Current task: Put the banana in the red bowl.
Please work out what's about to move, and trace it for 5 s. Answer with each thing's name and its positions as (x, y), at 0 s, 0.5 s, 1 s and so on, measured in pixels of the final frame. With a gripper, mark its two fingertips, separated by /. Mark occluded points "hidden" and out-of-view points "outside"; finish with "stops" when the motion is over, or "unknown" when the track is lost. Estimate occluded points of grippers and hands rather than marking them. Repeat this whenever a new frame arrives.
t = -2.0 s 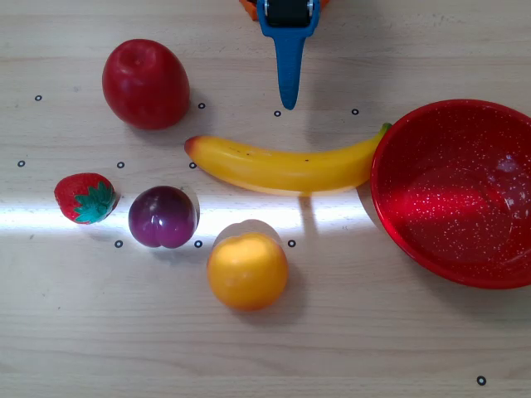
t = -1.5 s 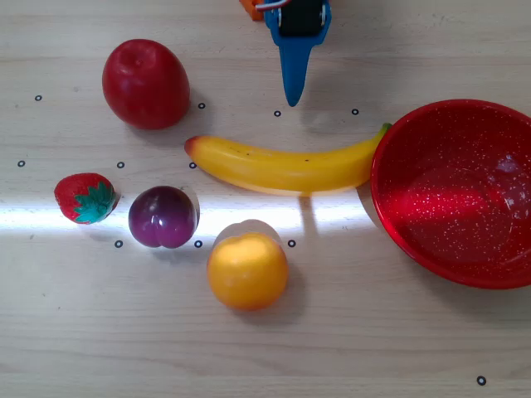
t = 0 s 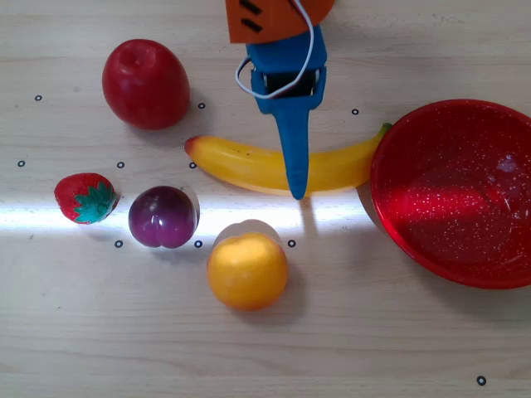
yellow banana: (288, 167) (288, 167) (288, 167) (288, 167) (288, 167) (288, 167) (288, 167) (288, 167) (287, 163) (286, 136) (304, 122)
blue robot gripper: (295, 160)/(298, 197) (291, 151)/(293, 240) (299, 146)/(296, 260) (299, 147)/(295, 263) (298, 147)/(294, 263) (295, 147)/(289, 253) (291, 146)/(284, 239) (290, 146)/(282, 231) (290, 148)/(284, 209) (290, 127)/(286, 175) (306, 113)/(307, 163)

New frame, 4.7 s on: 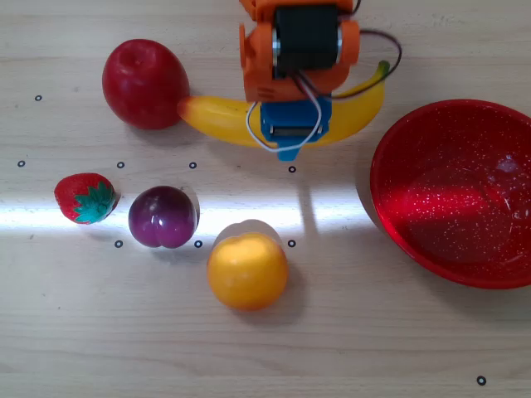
yellow banana: (285, 119) (334, 126) (408, 137) (480, 132) (501, 163) (503, 171) (496, 167) (503, 178) (505, 184) (505, 188) (504, 191)
blue robot gripper: (290, 112)/(286, 159) (335, 115)/(346, 166) (408, 121)/(445, 174) (470, 112)/(522, 156) (470, 148)/(529, 163) (461, 144)/(489, 154) (360, 79)/(366, 84) (275, 42)/(275, 46) (269, 57)/(269, 61) (279, 83)/(280, 87) (288, 103)/(289, 108)

